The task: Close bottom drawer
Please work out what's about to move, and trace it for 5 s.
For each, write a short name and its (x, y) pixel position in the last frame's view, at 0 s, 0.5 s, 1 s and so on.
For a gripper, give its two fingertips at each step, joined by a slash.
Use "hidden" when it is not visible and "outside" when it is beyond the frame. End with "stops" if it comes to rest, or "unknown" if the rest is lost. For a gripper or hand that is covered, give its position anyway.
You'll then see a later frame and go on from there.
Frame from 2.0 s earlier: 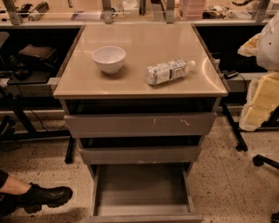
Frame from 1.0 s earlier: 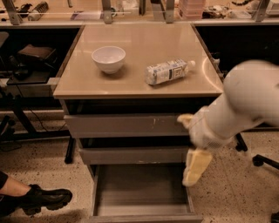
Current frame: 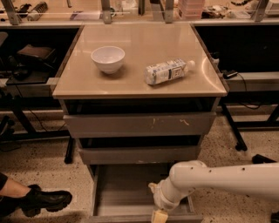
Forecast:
gray drawer: (142, 193) (142, 193) (142, 193) (142, 193) (142, 193) (142, 193) (142, 193) (142, 193) (142, 192) (141, 188) (141, 180)
white gripper with yellow fingers: (149, 185)/(155, 221) (148, 189)/(151, 221) (150, 192)/(153, 221) (169, 214)/(170, 221) (173, 221)/(172, 221) (168, 220)/(167, 221) outside outside outside (155, 217)/(154, 221) (149, 198)/(147, 221)

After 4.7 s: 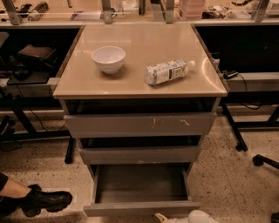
gray drawer: (141, 184) (141, 180) (141, 180) (141, 180) (141, 176) (141, 170) (141, 165) stops
white gripper with yellow fingers: (156, 214)/(154, 221) (150, 198)/(148, 221) (152, 199)/(150, 221) (158, 203)/(157, 221) (158, 197)/(156, 221) (158, 188)/(156, 221) (159, 180)/(156, 215) (160, 177)/(157, 213) (159, 177)/(155, 213) (157, 181)/(151, 213) (158, 182)/(150, 212)

